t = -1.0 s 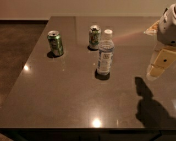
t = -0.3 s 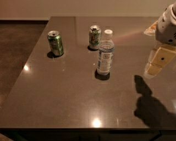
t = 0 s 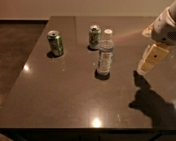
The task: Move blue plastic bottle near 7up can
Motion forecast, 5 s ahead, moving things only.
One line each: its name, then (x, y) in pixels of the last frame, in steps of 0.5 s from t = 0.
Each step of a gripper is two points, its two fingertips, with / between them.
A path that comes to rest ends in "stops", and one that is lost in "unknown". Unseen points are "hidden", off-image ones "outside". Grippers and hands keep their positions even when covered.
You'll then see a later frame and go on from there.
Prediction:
clear plastic bottle with blue label: (106, 54) (106, 54) (106, 54) (106, 54) (106, 54) (106, 54) (105, 54) (106, 52) (111, 48) (114, 42) (112, 38)
robot gripper: (140, 73)/(143, 34) (130, 65)/(139, 33) (120, 58)/(135, 31) (112, 57)/(127, 30) (105, 58)/(119, 33) (100, 59)/(113, 37) (98, 56)/(108, 42) (99, 51)/(106, 43) (105, 46)/(111, 37) (108, 40)/(114, 32) (107, 35)/(113, 28)

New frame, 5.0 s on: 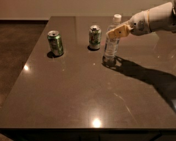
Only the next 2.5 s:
clear plastic bottle with blue label: (112, 38) (111, 37) (109, 36) (108, 37) stops
robot gripper: (107, 35)/(113, 28) (106, 33)/(112, 26) (103, 32)/(110, 25) (103, 33)/(109, 26) (103, 35)/(110, 26) (105, 38)/(113, 26)

